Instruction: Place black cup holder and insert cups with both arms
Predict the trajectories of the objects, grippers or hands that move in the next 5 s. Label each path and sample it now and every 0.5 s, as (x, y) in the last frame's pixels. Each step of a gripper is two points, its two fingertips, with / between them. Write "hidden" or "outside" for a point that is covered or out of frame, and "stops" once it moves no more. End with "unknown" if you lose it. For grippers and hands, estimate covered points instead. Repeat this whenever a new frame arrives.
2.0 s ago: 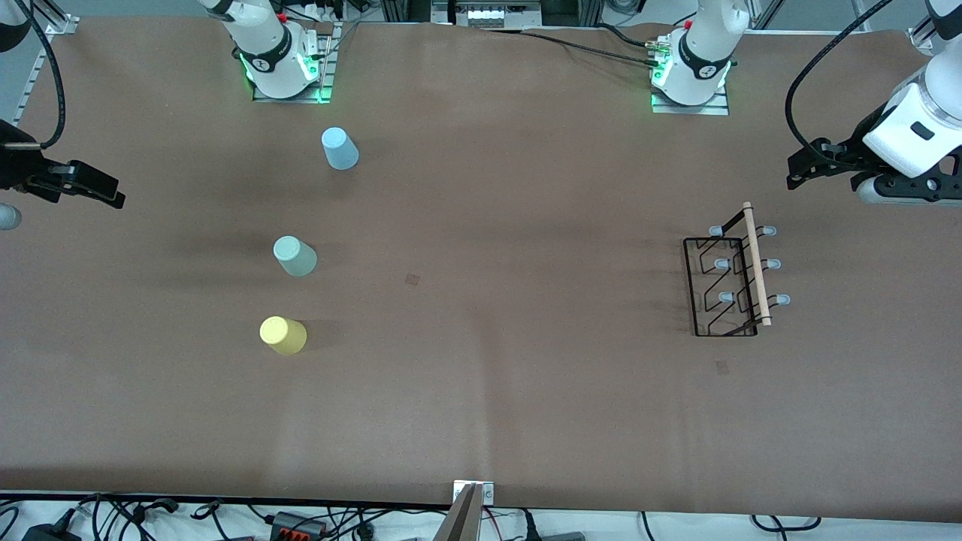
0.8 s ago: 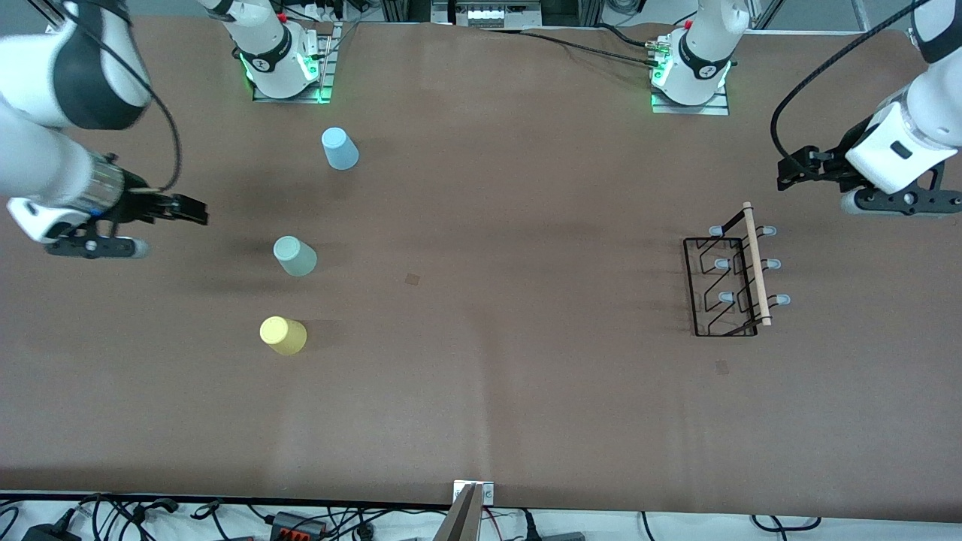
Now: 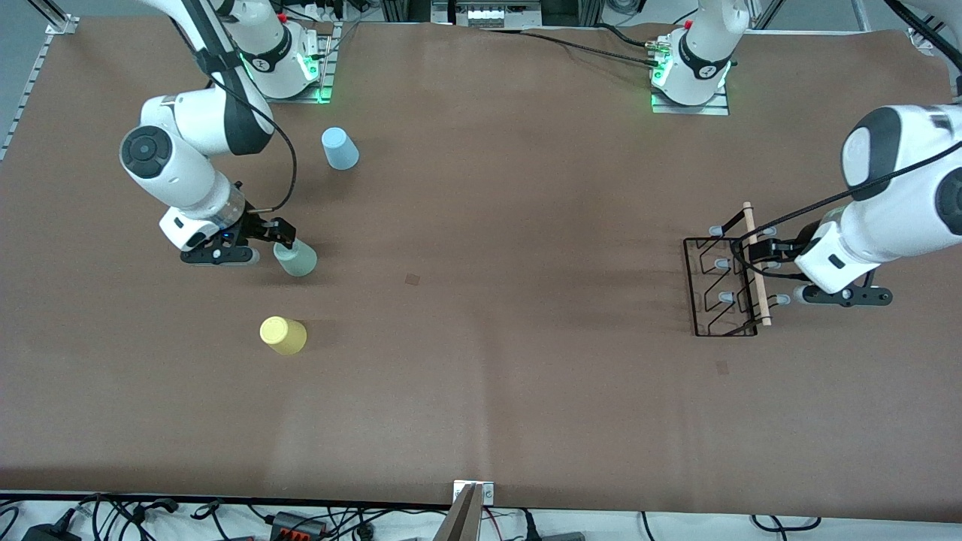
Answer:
black wire cup holder with wooden handle: (732, 277) (732, 277) (704, 268) (674, 258) (602, 243) (534, 239) (505, 231) (501, 229) stops
pale green cup: (295, 255) (295, 255) (295, 255) (295, 255) (294, 256) (290, 258) (278, 252) (276, 251) (278, 248) (348, 207) (417, 167)
robot's left gripper: (753, 259)/(802, 261) (739, 271)/(773, 272) (748, 269)/(756, 270) (734, 260)/(742, 261) (612, 230)/(620, 231) (526, 219)/(533, 220) (497, 217)/(505, 217) (490, 214)/(499, 214) (480, 215)/(519, 215) (598, 217)/(650, 223) (753, 232)/(808, 245)
robot's right gripper: (247, 247)/(288, 246) (260, 243)/(300, 242) (268, 247)/(306, 246) (270, 247)/(309, 245) (278, 248)/(304, 247) (275, 250)/(301, 249) (258, 238)/(286, 237) (256, 237)/(285, 236) (260, 234)/(288, 236) (325, 192)/(354, 198) (408, 148)/(435, 158)

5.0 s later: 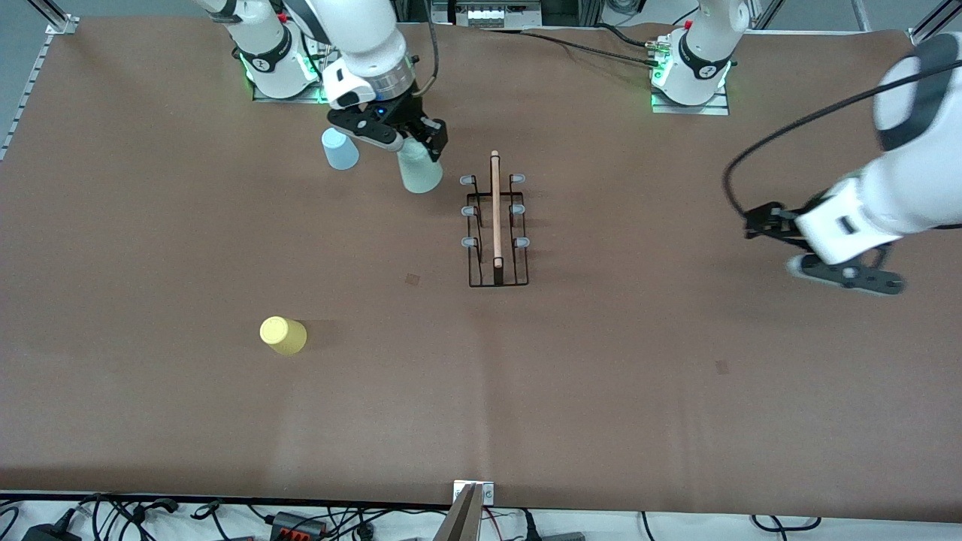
pale green cup: (418, 167) (447, 176) (459, 173) (464, 177) (472, 192) stops
yellow cup: (283, 335) (283, 335) (283, 335) (283, 335) (283, 335) (283, 335) (283, 335) (283, 335) (283, 335) (283, 335) (302, 323)
robot's left gripper: (754, 232)/(809, 245) (799, 207)/(860, 222) (800, 186)/(861, 198) (794, 184)/(854, 198) (811, 189)/(872, 201) (804, 189)/(865, 200) stops
robot's right gripper: (408, 148)/(435, 158) (439, 159)/(463, 170) (452, 155)/(476, 166) (455, 155)/(479, 167) (450, 155)/(484, 173) (371, 209)/(409, 221) (251, 270)/(296, 270) (230, 323)/(275, 317) (252, 335)/(294, 329) (253, 336)/(295, 330) (261, 335)/(293, 330)

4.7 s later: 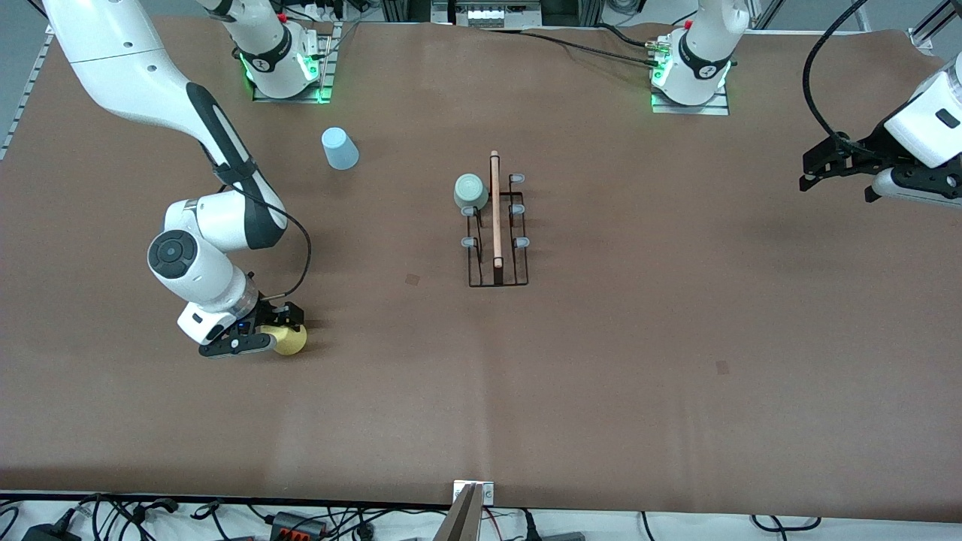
yellow cup: (283, 335) (318, 313) (354, 291) (398, 267) (458, 243) (471, 248) stops
robot's right gripper: (255, 335)/(296, 329) (262, 336)/(291, 332) (283, 317)/(314, 316) (391, 248)/(421, 257) (443, 227)/(473, 236) (456, 237)/(485, 245) (451, 236)/(491, 247) (341, 243)/(390, 254) (131, 239)/(183, 255) (69, 202)/(121, 223) (59, 202)/(113, 216)

